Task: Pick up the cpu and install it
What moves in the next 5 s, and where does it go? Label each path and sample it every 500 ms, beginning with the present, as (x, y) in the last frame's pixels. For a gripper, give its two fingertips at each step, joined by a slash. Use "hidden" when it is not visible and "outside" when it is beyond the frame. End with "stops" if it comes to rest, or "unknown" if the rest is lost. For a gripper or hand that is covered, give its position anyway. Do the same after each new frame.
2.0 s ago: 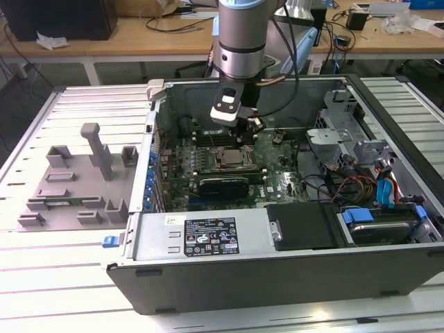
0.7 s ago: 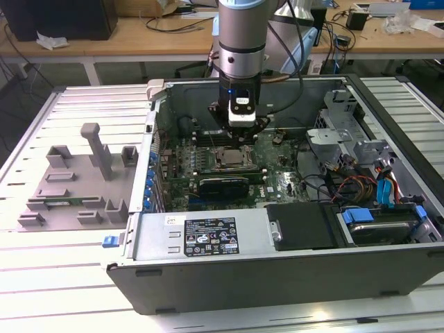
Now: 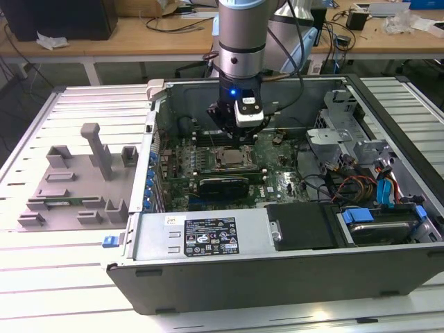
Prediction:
gripper: (237, 149)/(237, 148) (237, 148)/(237, 148) (237, 149)/(237, 149) (237, 149)/(237, 149) (237, 151)/(237, 151) (234, 154)/(234, 154) (230, 156)/(230, 156) (225, 159)/(225, 159) stops

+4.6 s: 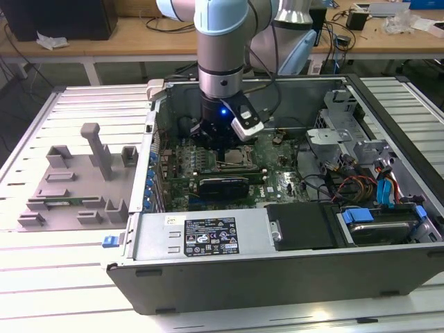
gripper: (221, 161)/(221, 162) (224, 159)/(224, 160) (227, 159)/(227, 159) (230, 159)/(230, 159) (235, 159)/(234, 159) (235, 157)/(235, 157) (233, 157)/(232, 157) (225, 158)/(225, 158) stops

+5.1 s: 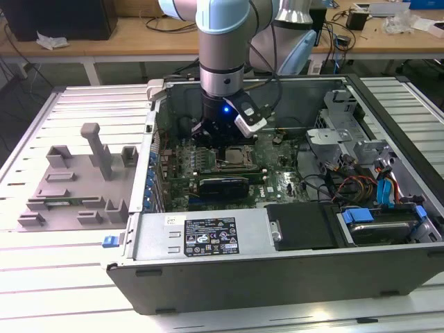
gripper: (222, 160)/(222, 160) (224, 160)/(223, 160) (224, 159)/(224, 159) (224, 157)/(224, 157) (224, 154)/(224, 154) (226, 153)/(225, 153) (233, 153)/(232, 153) (239, 153)/(238, 153) (236, 153)/(235, 153) (236, 151)/(235, 151) (236, 147)/(236, 147)

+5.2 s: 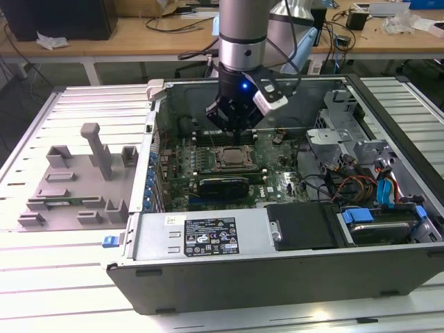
gripper: (236, 145)/(236, 145) (236, 144)/(236, 144) (236, 144)/(236, 144) (236, 144)/(236, 144) (235, 144)/(234, 144) (227, 144)/(227, 144) (221, 145)/(221, 145) (214, 145)/(214, 145) (208, 145)/(208, 145) (205, 143)/(205, 143) (203, 136)/(203, 136)

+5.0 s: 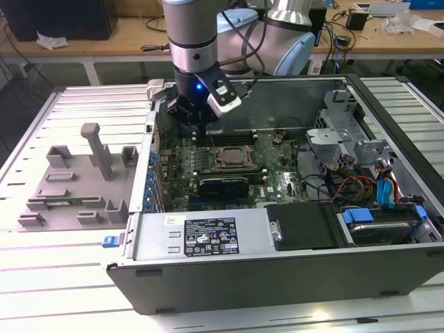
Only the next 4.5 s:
thin metal socket locking lever: (212, 139) (212, 139) (212, 139) (216, 139) (220, 139) (225, 139) (228, 140) stops
gripper: (203, 136)/(203, 136) (202, 133)/(202, 133) (202, 131)/(201, 131) (203, 131)/(203, 131) (211, 131)/(211, 131) (220, 130)/(220, 130) (222, 130)/(222, 130) (223, 133)/(222, 133) (223, 136)/(223, 136) (224, 139)/(224, 139)

